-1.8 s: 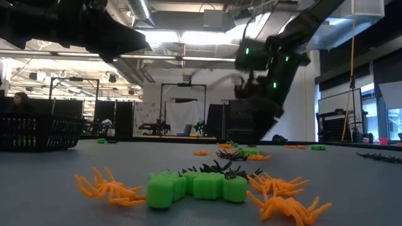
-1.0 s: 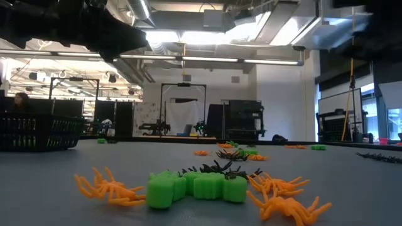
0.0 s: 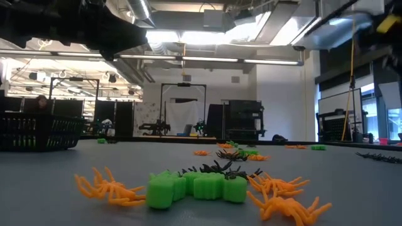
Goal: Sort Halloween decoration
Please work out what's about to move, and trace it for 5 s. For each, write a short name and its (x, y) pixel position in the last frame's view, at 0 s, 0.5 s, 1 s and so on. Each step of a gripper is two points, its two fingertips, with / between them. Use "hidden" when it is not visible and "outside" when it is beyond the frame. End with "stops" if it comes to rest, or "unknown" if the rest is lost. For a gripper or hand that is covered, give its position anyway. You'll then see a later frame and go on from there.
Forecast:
orange toy spider: (400, 146) (400, 146) (400, 146) (365, 119) (296, 62) (236, 54) (219, 55) (219, 55) (219, 54) (150, 36) (109, 25)
robot's left gripper: (147, 39)/(146, 34) (147, 40)/(146, 34) (147, 41)/(147, 36) (147, 41)/(147, 36) (155, 44)/(152, 40) (204, 36)/(204, 33) (217, 53)/(218, 52) (218, 52)/(218, 52) (218, 51)/(218, 51) (191, 38)/(191, 38) (24, 33)/(24, 33)
robot's right gripper: outside outside outside (388, 131)/(388, 131) (290, 58)/(290, 58) (234, 66)/(234, 66) (221, 66)/(221, 66) (219, 63)/(219, 63) (219, 63)/(219, 63) (221, 58)/(218, 69) (221, 57)/(218, 70)

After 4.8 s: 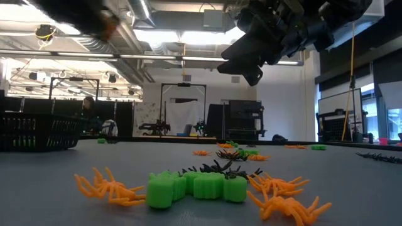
robot's left gripper: (104, 29)/(104, 29) outside outside (91, 25)/(88, 22) outside (139, 3)/outside (140, 5)/outside (140, 6)/outside (140, 8)/(134, 3) (140, 12)/(135, 7) (141, 14)/(136, 8)
robot's right gripper: (221, 57)/(218, 70) (222, 58)/(217, 70) (223, 60)/(219, 72) (286, 91)/(282, 99) (359, 105)/(356, 109) outside outside outside outside outside outside

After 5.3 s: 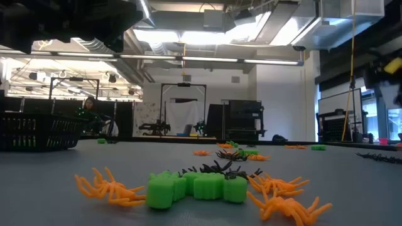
orange toy spider: (400, 145) (339, 118) (279, 91) (229, 69) (223, 70) (219, 69) (214, 68) (169, 61) (110, 46) hidden hidden
robot's left gripper: (141, 14)/(136, 8) (143, 17)/(139, 12) (175, 48)/(174, 36) (214, 67)/(219, 56) (214, 80)/(221, 70) (216, 78)/(219, 74) (219, 73)/(219, 73) (183, 81)/(183, 81) (14, 30)/(14, 30) outside outside
robot's right gripper: outside (357, 96)/(357, 96) (264, 57)/(264, 57) (229, 72)/(229, 72) (225, 70)/(225, 70) (223, 67)/(223, 67) (224, 68)/(224, 68) (225, 74)/(229, 74) (223, 68)/(228, 68) (222, 66)/(227, 67) (221, 66)/(222, 68)

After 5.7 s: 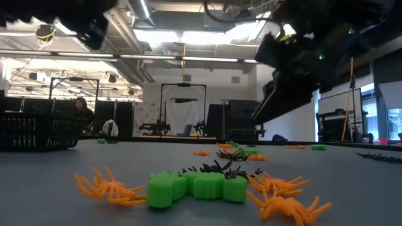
green plastic toy: (249, 153) (242, 150) (236, 146) (221, 127) (194, 83) (182, 64) (167, 65) (148, 68) hidden hidden hidden
robot's left gripper: (117, 1)/outside (143, 8)/outside (146, 18)/(141, 9) (147, 51)/(143, 48) (167, 60)/(163, 63) (188, 67)/(185, 74) (184, 66)/(184, 67) (129, 70)/(128, 71) (40, 100)/(38, 100) (57, 90)/(49, 86) (99, 14)/(88, 4)
robot's right gripper: (254, 126)/(250, 127) (256, 156)/(253, 155) (253, 160)/(253, 159) (217, 121)/(217, 122) (186, 67)/(186, 69) (188, 69)/(188, 71) (189, 71)/(189, 73) (194, 79)/(193, 86) (198, 93)/(199, 98) (221, 117)/(220, 120) (271, 144)/(264, 143)

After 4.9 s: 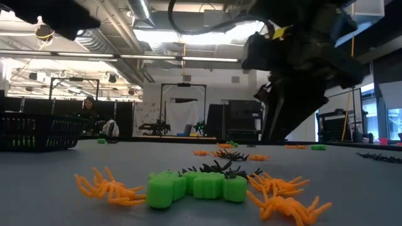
orange toy spider: (258, 158) (250, 148) (243, 139) (235, 130) (190, 77) (178, 61) (163, 63) (133, 67) hidden hidden hidden
robot's left gripper: (99, 22)/(89, 13) (97, 19)/(85, 8) (97, 20)/(86, 9) (110, 33)/(101, 25) (158, 44)/(152, 41) (190, 60)/(184, 59) (185, 70)/(184, 70) (98, 70)/(98, 70) outside outside outside
robot's right gripper: (271, 144)/(264, 143) (269, 166)/(264, 162) (268, 167)/(267, 167) (240, 135)/(240, 134) (185, 75)/(185, 75) (183, 69)/(183, 70) (183, 71)/(183, 71) (191, 81)/(189, 90) (190, 84)/(190, 92) (204, 100)/(203, 106) (247, 146)/(246, 146)

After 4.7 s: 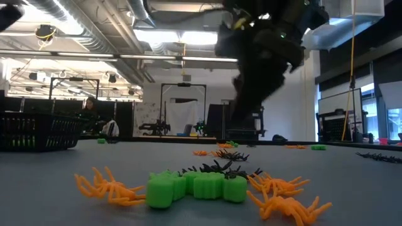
black toy spider: (234, 156) (235, 156) (238, 153) (241, 151) (246, 143) (304, 48) hidden hidden hidden hidden hidden
robot's left gripper: outside outside outside (120, 5)/outside (132, 39)/(125, 30) (137, 61)/(131, 55) (139, 58)/(133, 52) (137, 58)/(131, 51) (137, 62)/(130, 56) (143, 70)/(139, 66) (143, 70)/(138, 65)
robot's right gripper: (233, 124)/(231, 126) (240, 154)/(239, 155) (238, 165)/(238, 164) (246, 158)/(246, 158) (250, 141)/(250, 141) (355, 81)/(355, 81) outside outside/(389, 101) (382, 143)/(375, 141) (385, 161)/(381, 159) (366, 137)/(365, 137)

